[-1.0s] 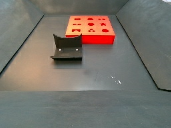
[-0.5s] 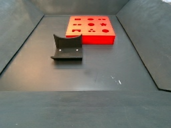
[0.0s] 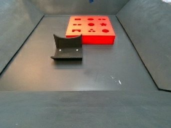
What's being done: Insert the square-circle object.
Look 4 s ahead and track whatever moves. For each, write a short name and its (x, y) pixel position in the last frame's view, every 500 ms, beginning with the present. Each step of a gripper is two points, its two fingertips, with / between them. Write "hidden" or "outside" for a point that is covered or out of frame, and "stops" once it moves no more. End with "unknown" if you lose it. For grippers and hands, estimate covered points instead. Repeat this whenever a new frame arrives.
blue two-pronged square-circle peg: (91, 1) (92, 2) (92, 4) (93, 6) (97, 7) (100, 8) (102, 9) (102, 11) (102, 12)
robot gripper: outside outside outside (94, 2)/(94, 1) (98, 3)/(97, 2) (101, 5)/(101, 3) (103, 7)/(103, 5) (103, 9)/(102, 8) (103, 12)/(102, 10)

